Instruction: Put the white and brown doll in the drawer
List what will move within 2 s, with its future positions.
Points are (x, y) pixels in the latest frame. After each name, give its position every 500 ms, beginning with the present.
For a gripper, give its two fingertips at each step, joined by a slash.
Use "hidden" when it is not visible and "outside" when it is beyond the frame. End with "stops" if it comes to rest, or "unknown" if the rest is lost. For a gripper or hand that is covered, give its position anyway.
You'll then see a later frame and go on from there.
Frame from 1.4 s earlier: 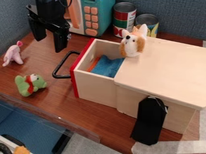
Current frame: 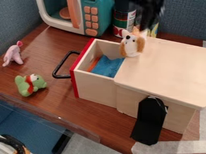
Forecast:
white and brown plush dog: (133, 42) (122, 49) (98, 52) (94, 58) (99, 57)
black robot gripper: (124, 21)/(143, 30) (115, 40)/(132, 50) (94, 51)/(108, 60) (90, 55)/(103, 64) (94, 56)/(110, 64)

